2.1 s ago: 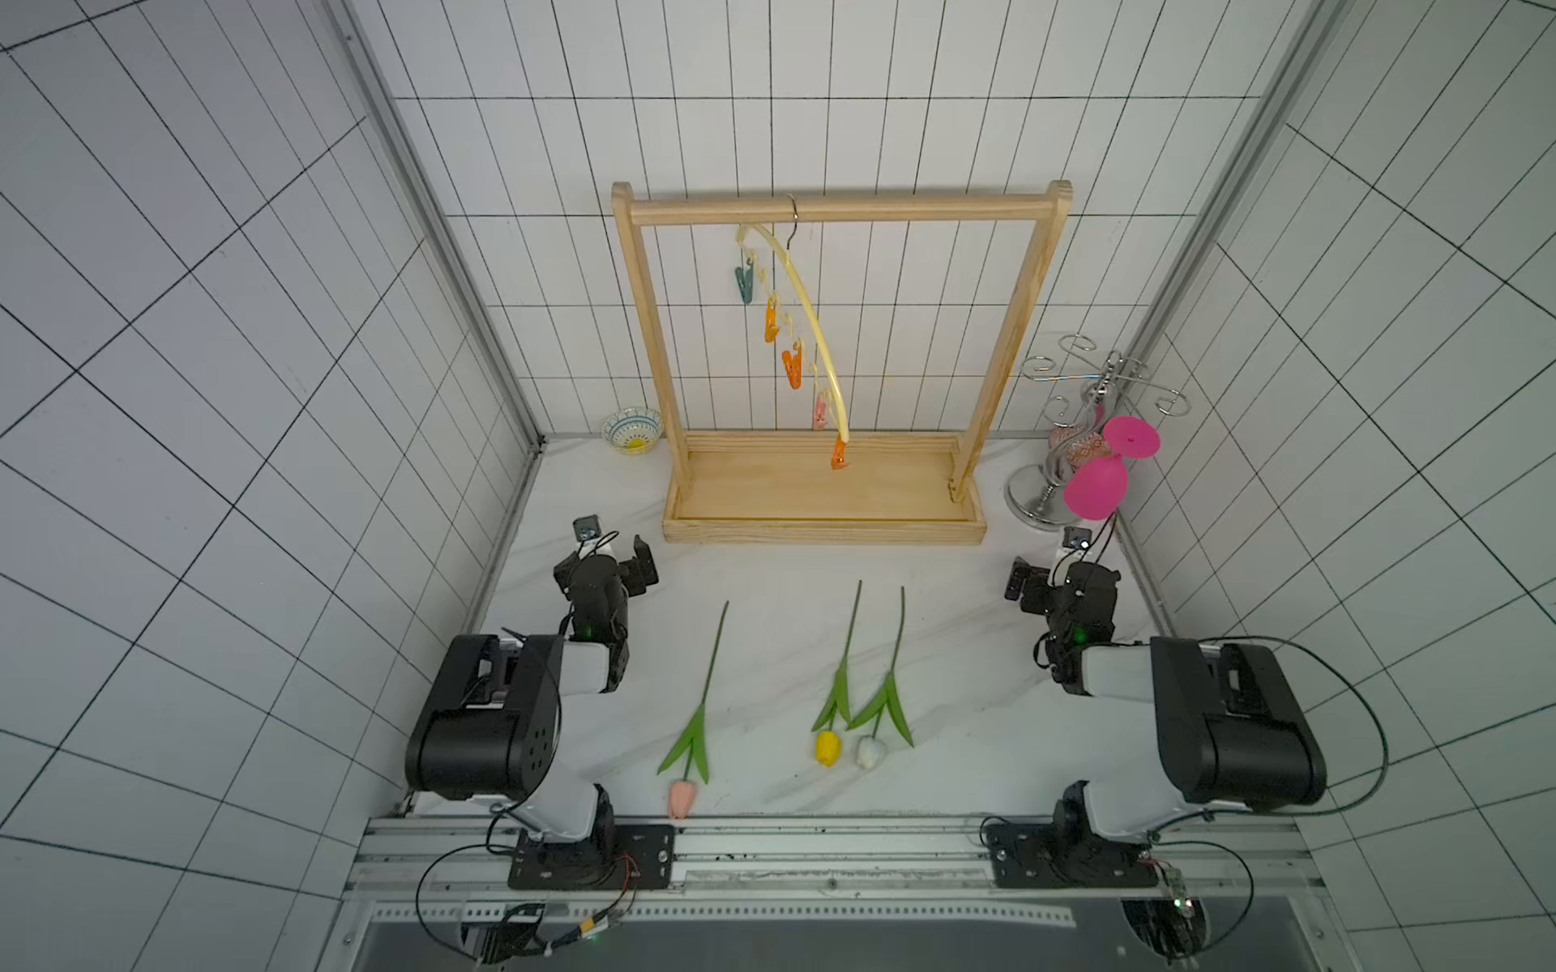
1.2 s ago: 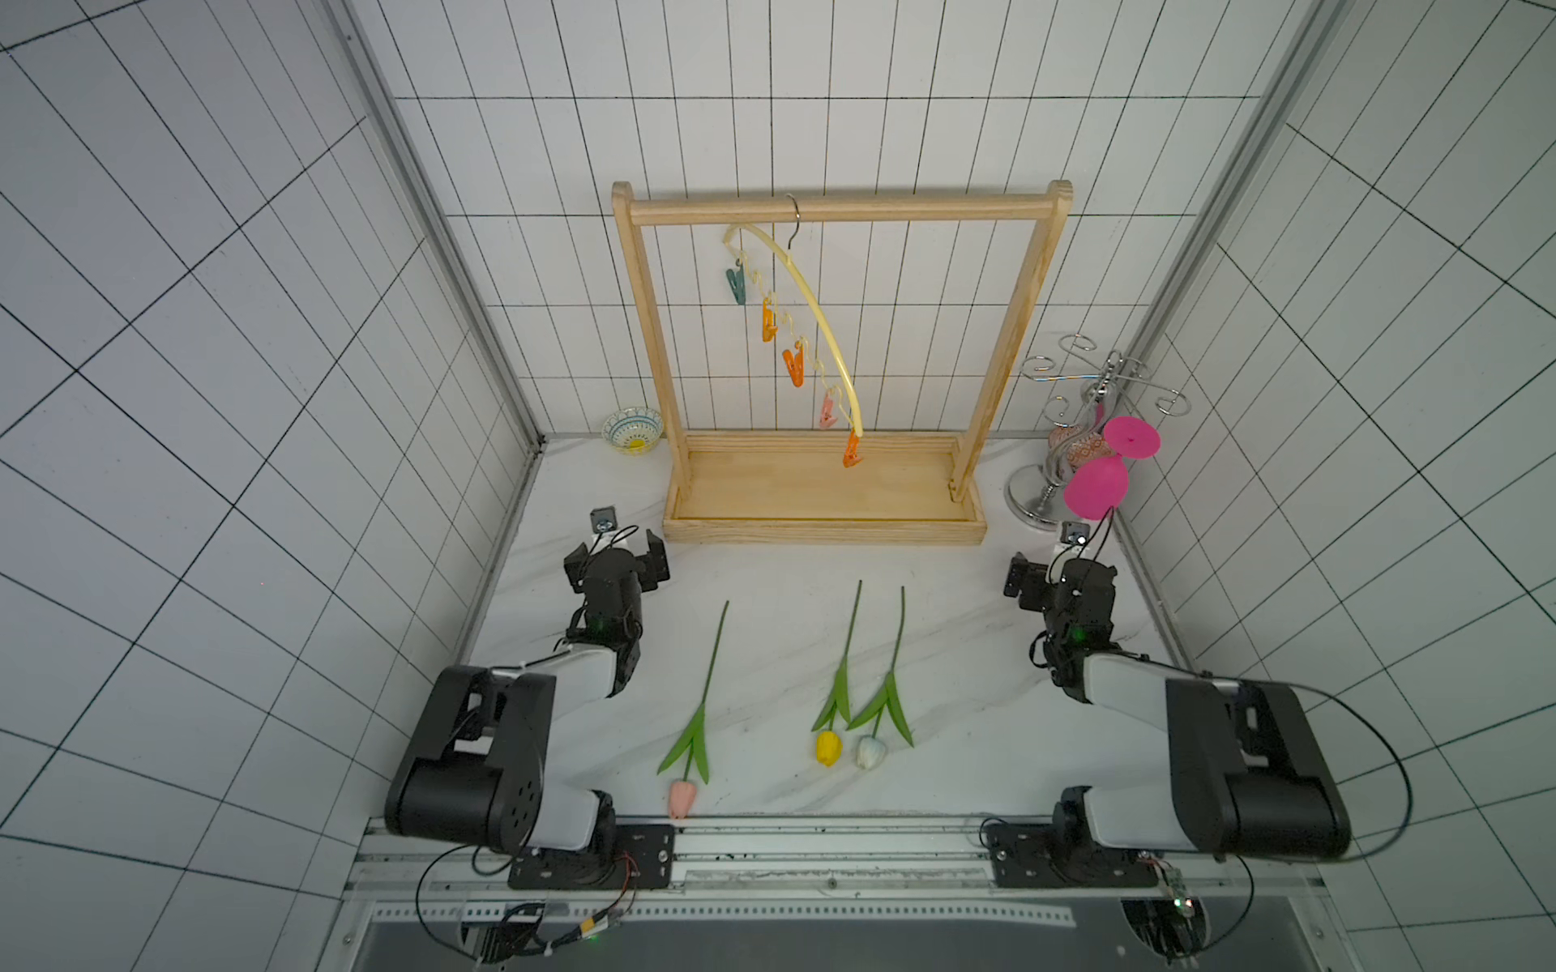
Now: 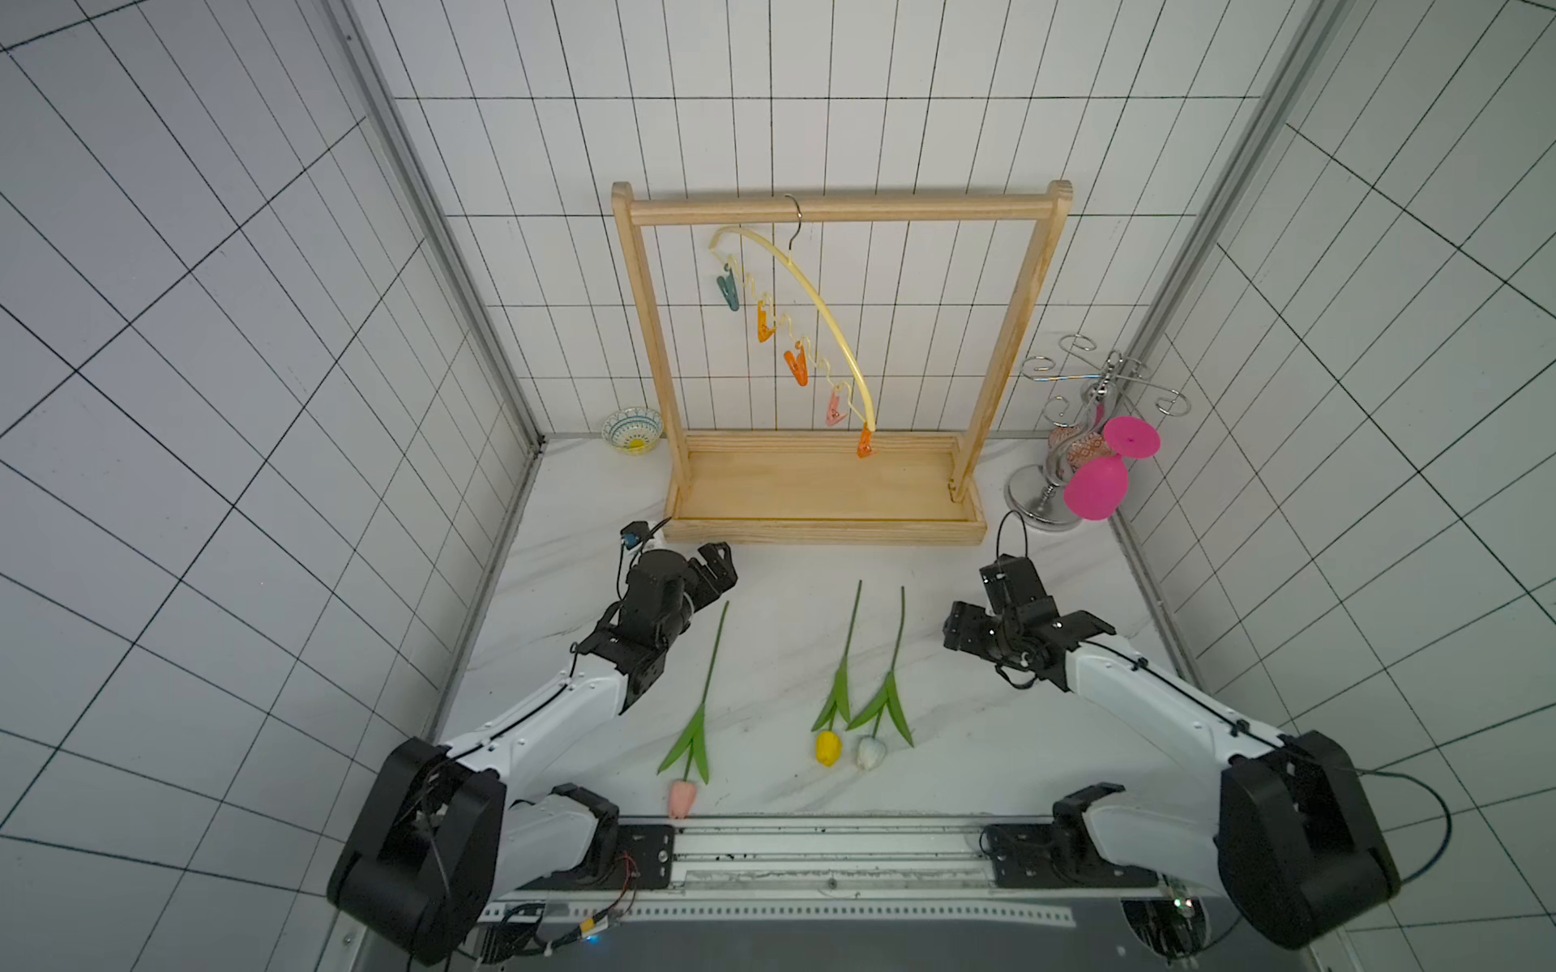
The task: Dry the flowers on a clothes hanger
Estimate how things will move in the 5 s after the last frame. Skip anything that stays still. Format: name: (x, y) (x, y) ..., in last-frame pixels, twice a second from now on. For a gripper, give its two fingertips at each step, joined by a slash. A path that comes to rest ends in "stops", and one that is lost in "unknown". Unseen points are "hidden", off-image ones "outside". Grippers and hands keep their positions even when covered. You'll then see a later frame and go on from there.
pale blue tulip: (885, 695) (885, 695) (883, 695) (884, 682) (887, 661) (887, 661) (881, 661) (882, 661) (886, 607) (887, 547) (880, 529)
robot's left gripper: (681, 576)/(725, 548) (703, 568)/(746, 547) (710, 567)/(751, 547) (708, 567)/(749, 549) (754, 499)/(802, 505) (754, 497)/(800, 499) (762, 537)/(803, 540) (760, 537)/(802, 539) (783, 473)/(826, 488) (834, 445)/(868, 473) (846, 428)/(878, 459)
robot's right gripper: (945, 628)/(991, 642) (896, 640)/(917, 645) (878, 647)/(890, 651) (899, 603)/(900, 603) (928, 562)/(935, 562) (893, 635)/(915, 635) (873, 621)/(895, 621) (874, 624)/(876, 624) (910, 533)/(911, 534) (897, 505)/(898, 505) (877, 497)/(877, 496)

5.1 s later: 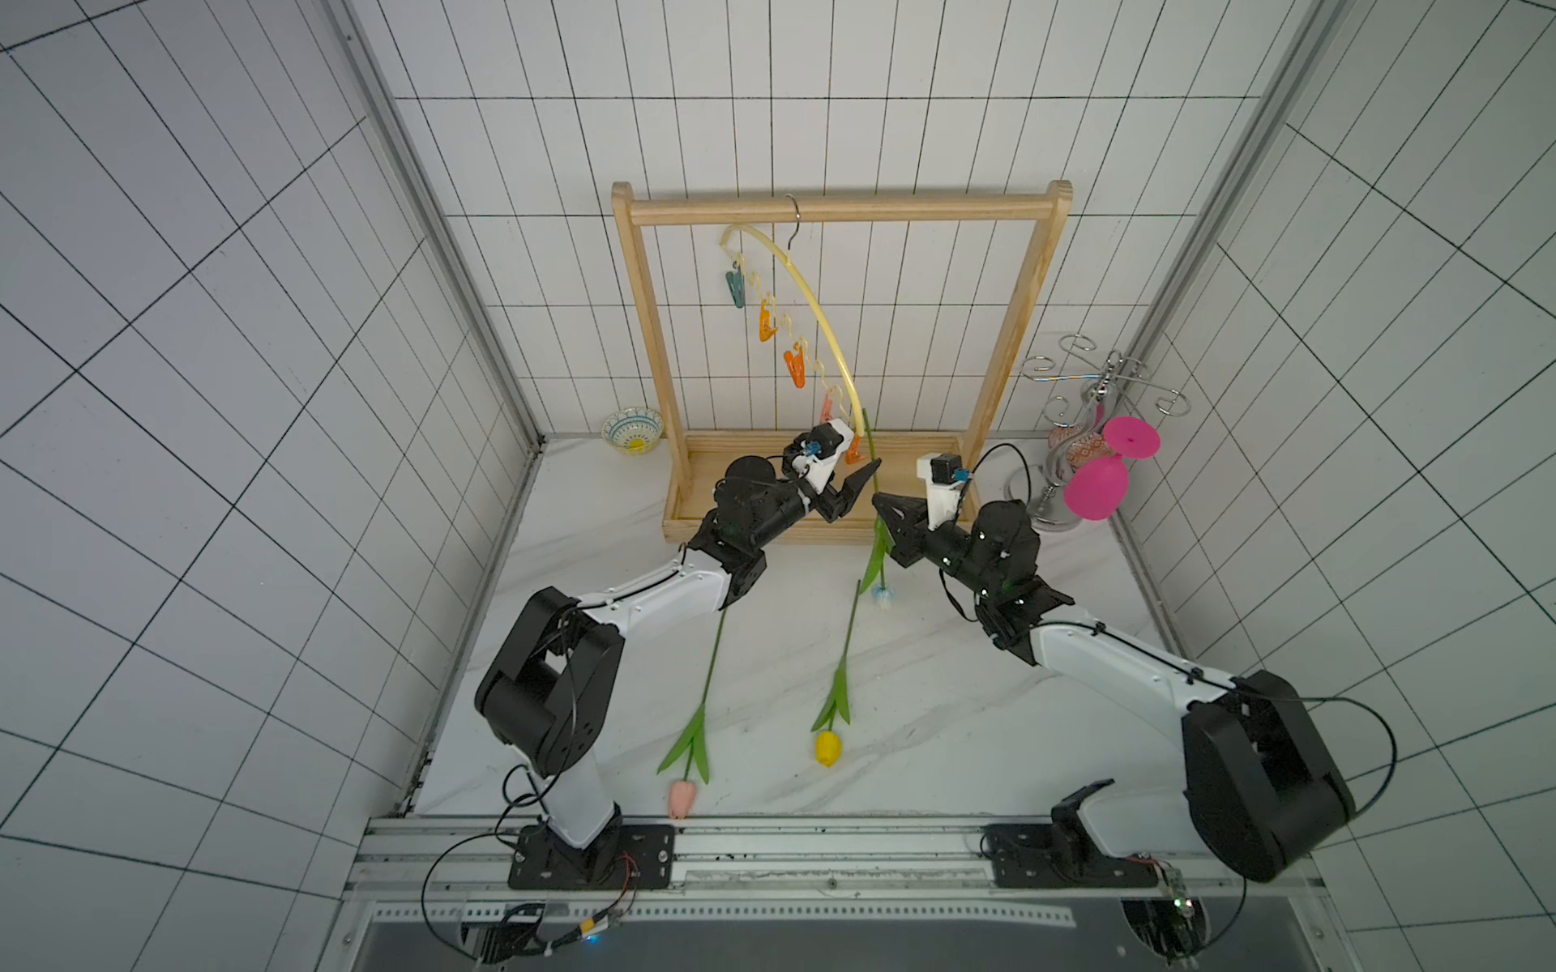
pale blue tulip: (878, 527) (878, 530) (883, 529) (884, 526) (868, 523) (851, 520) (852, 518) (843, 511) (824, 491) (829, 484) (836, 479)
robot's left gripper: (848, 431)/(878, 461) (857, 434)/(878, 456) (861, 435)/(876, 451) (867, 434)/(876, 442) (874, 426)/(884, 434) (875, 422)/(885, 430) (875, 422)/(885, 430) (866, 427)/(889, 444) (826, 445)/(866, 467) (739, 521)/(783, 521) (697, 580)/(737, 561)
robot's right gripper: (875, 498)/(876, 497) (873, 500)/(874, 499) (876, 500)/(877, 499) (887, 492)/(887, 492) (864, 491)/(865, 491) (859, 492)/(859, 492) (854, 486)/(854, 486) (854, 494)/(857, 493) (863, 498)/(869, 498) (916, 551)/(928, 554) (870, 635)/(895, 647)

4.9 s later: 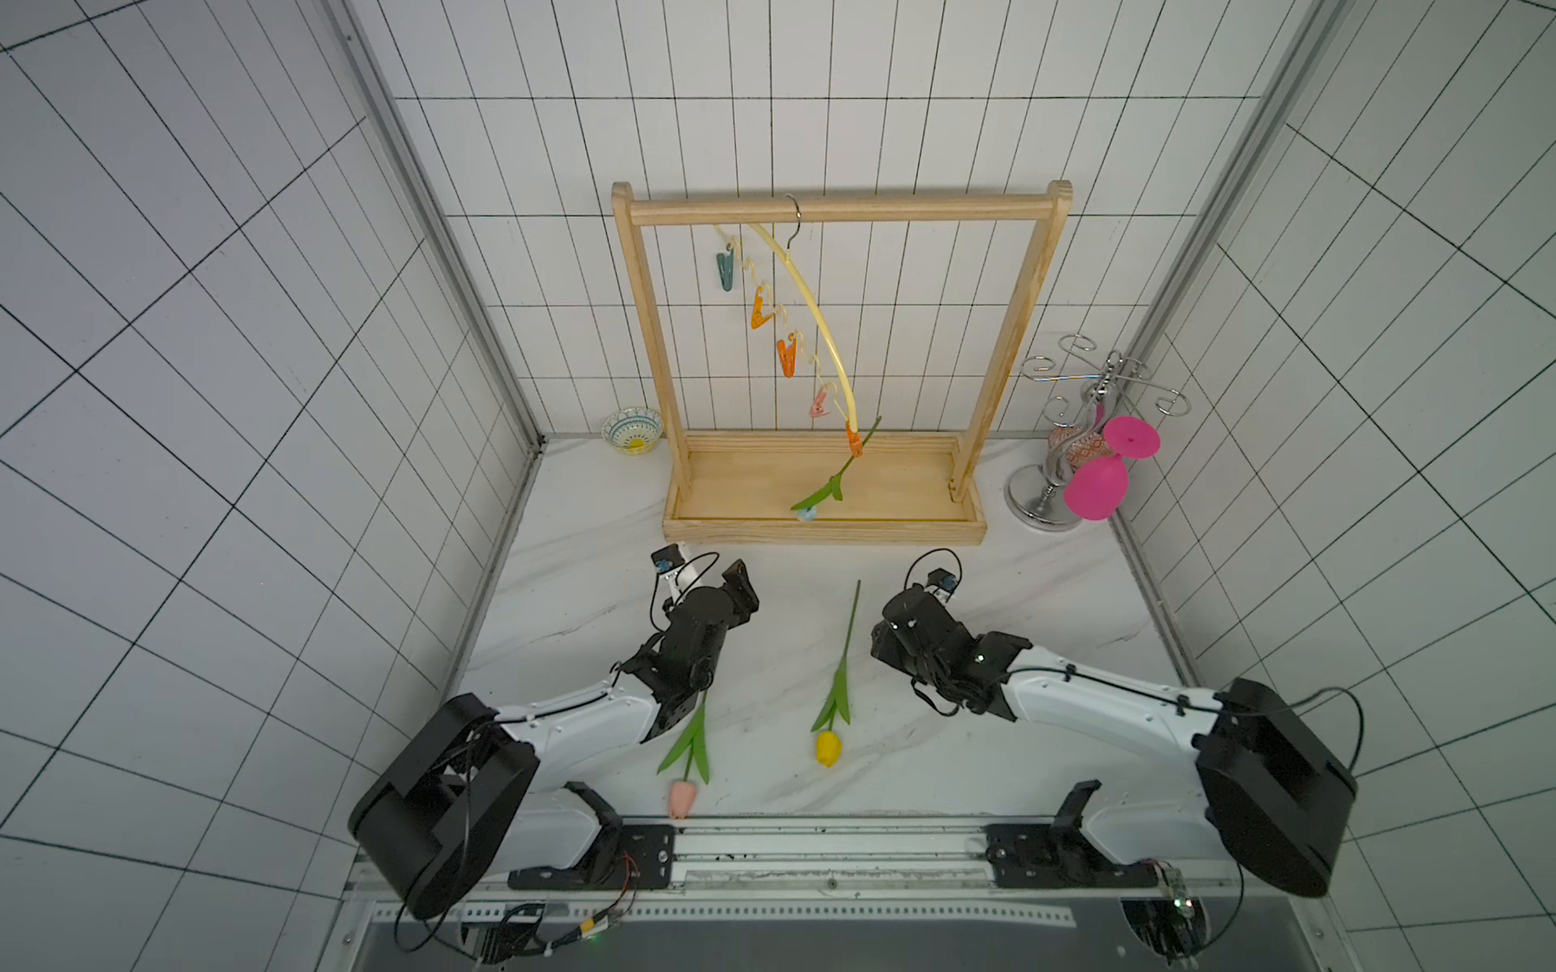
pale blue tulip: (834, 479) (849, 481) (852, 484) (844, 487) (835, 493) (849, 487) (878, 484) (877, 484) (872, 488) stops
yellow tulip: (839, 693) (839, 693) (839, 689) (837, 673) (830, 624) (852, 560) (876, 538) (877, 519) stops
robot's left gripper: (700, 582)/(740, 564) (706, 585)/(745, 565) (709, 584)/(748, 564) (710, 584)/(748, 564) (716, 583)/(755, 566) (737, 554)/(779, 555) (781, 428)/(822, 444) (816, 403)/(850, 423) (839, 400)/(868, 419) stops
robot's right gripper: (875, 632)/(900, 644) (841, 634)/(862, 645) (839, 644)/(851, 649) (843, 605)/(844, 605) (829, 566)/(831, 566) (853, 510)/(854, 510) (877, 489)/(878, 489) (882, 469)/(883, 469) stops

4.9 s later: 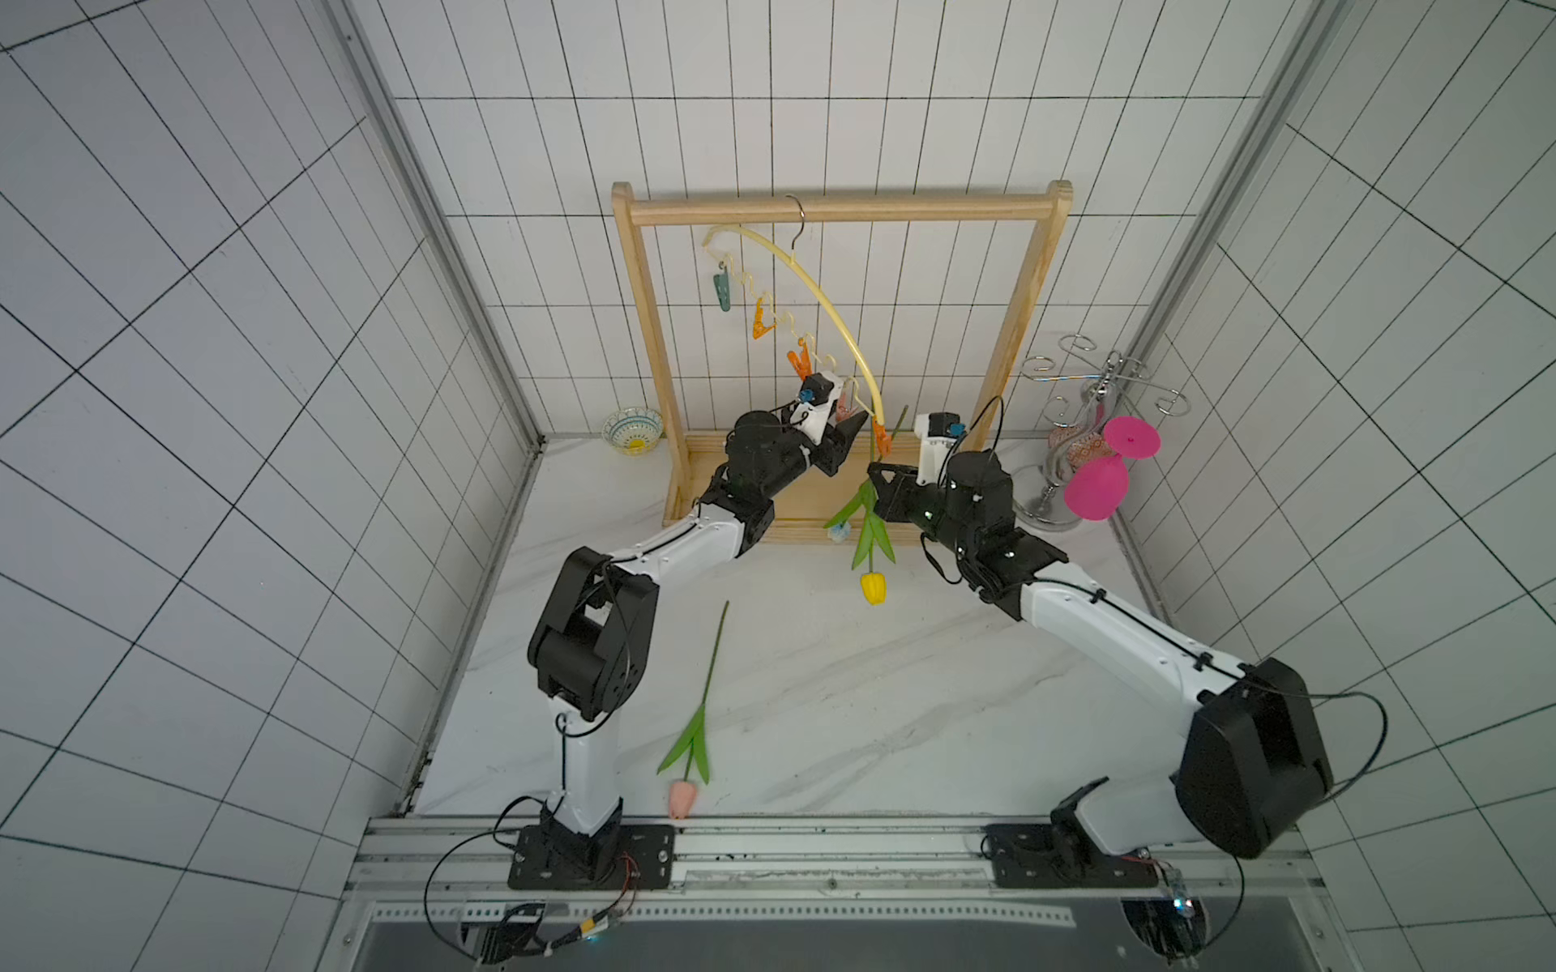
yellow tulip: (873, 518) (873, 520) (871, 518) (866, 509) (857, 504) (854, 498) (848, 497) (849, 494) (844, 481) (826, 451) (812, 452)
robot's left gripper: (846, 399)/(868, 415) (847, 396)/(868, 412) (850, 397)/(864, 408) (859, 397)/(870, 406) (861, 397)/(872, 406) (860, 399)/(870, 405) (862, 398)/(871, 404) (861, 397)/(873, 405) (852, 394)/(878, 411) (835, 405)/(864, 423) (761, 435)/(805, 439)

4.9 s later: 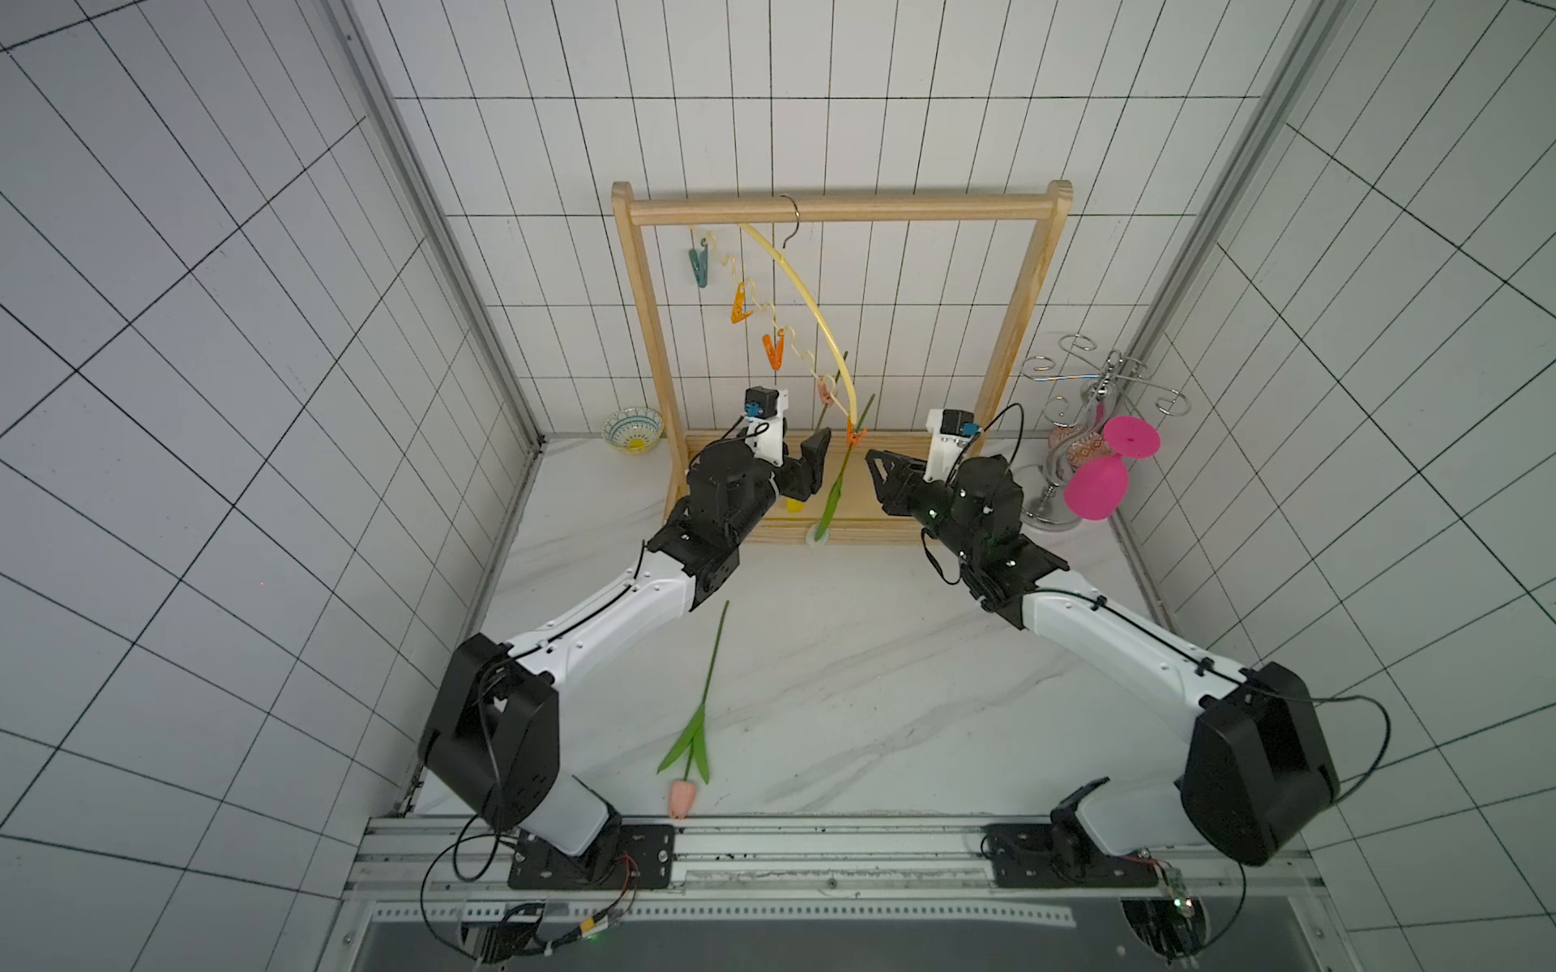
pink tulip: (695, 731) (695, 731) (695, 731) (695, 731) (733, 721) (787, 698) (780, 705) (781, 705) (782, 705) (783, 705) (801, 668)
robot's left gripper: (787, 422)/(827, 432) (684, 583)/(727, 567) (685, 680)/(727, 665) (693, 691)/(724, 687) (746, 666)/(748, 666) (764, 654)/(781, 646) (703, 573)/(728, 549) (664, 600)/(687, 576) stops
robot's right gripper: (870, 453)/(884, 455) (904, 531)/(918, 533) (878, 573)/(891, 575) (878, 574)/(890, 576) (883, 573)/(895, 575) (886, 580)/(899, 581) (819, 654)/(837, 646) (769, 669)/(790, 657) (767, 677)/(782, 667) (768, 675)/(778, 669) (770, 643)/(771, 643)

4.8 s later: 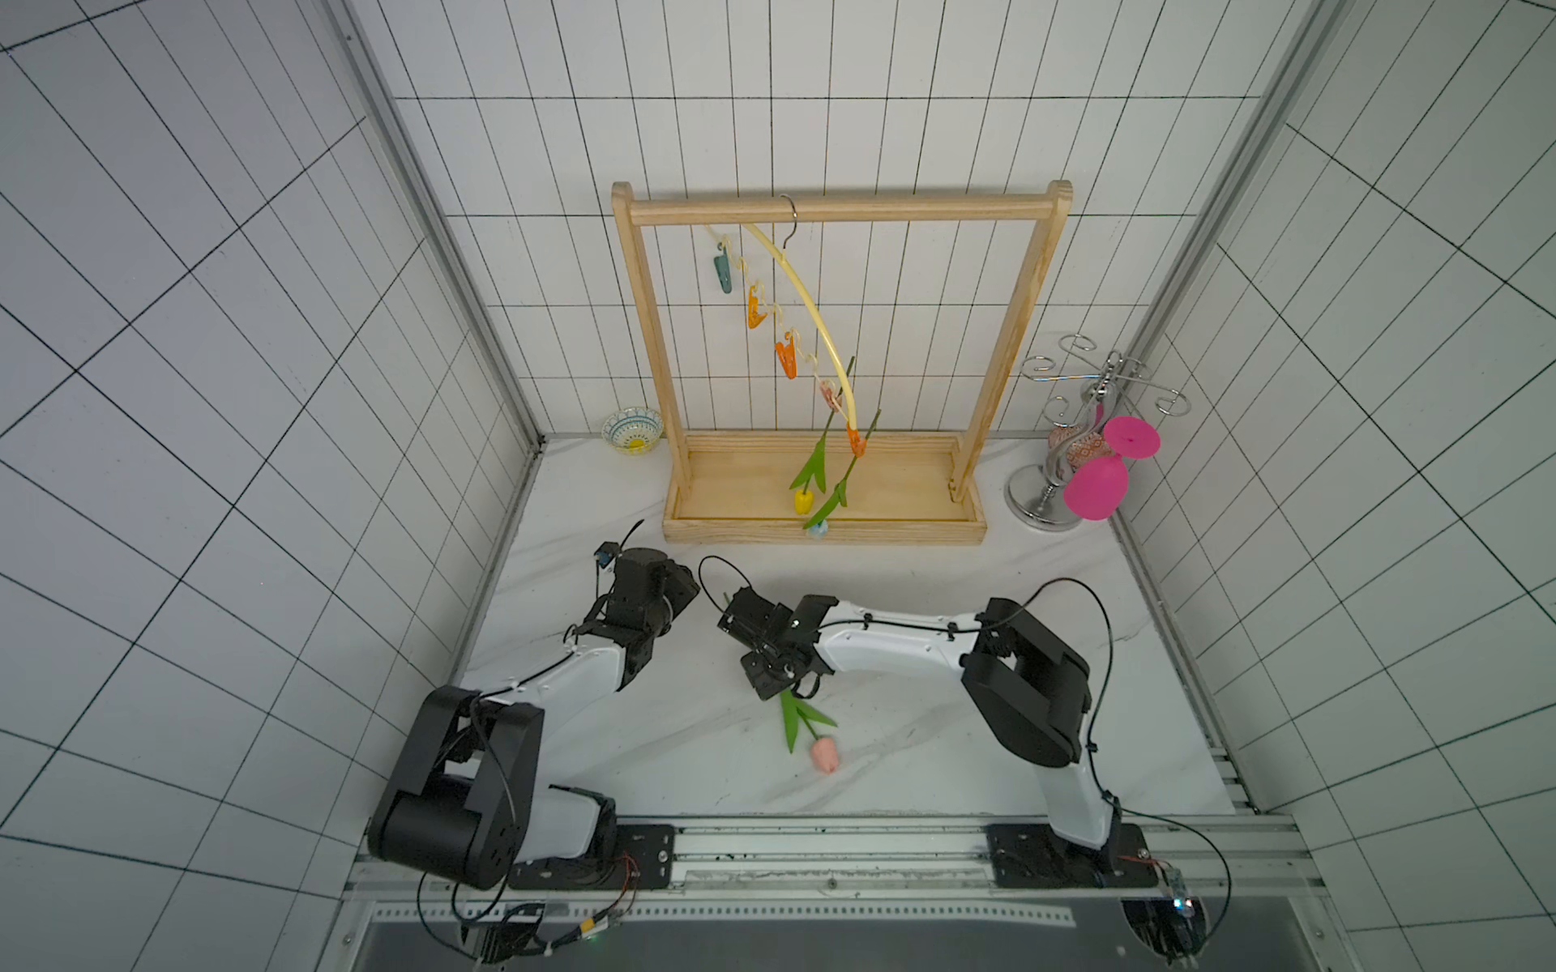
pink tulip: (793, 700) (819, 605) (793, 508) (801, 473) (806, 477) (810, 487) (814, 488) (811, 483) (810, 475) (806, 463) (797, 453)
robot's left gripper: (666, 595)/(687, 572) (664, 589)/(685, 566) (671, 543)/(694, 525) (716, 381)/(741, 378) (762, 346)/(788, 349) (769, 352)/(796, 354) (777, 350)/(800, 352) stops
robot's right gripper: (772, 670)/(773, 669) (807, 556)/(808, 556) (791, 476)/(792, 476) (799, 444)/(800, 444) (798, 447)/(799, 447) (804, 462)/(805, 462) (812, 465)/(813, 465) (808, 454)/(809, 454) (808, 449)/(809, 450) (810, 438)/(811, 438) (794, 425)/(795, 425)

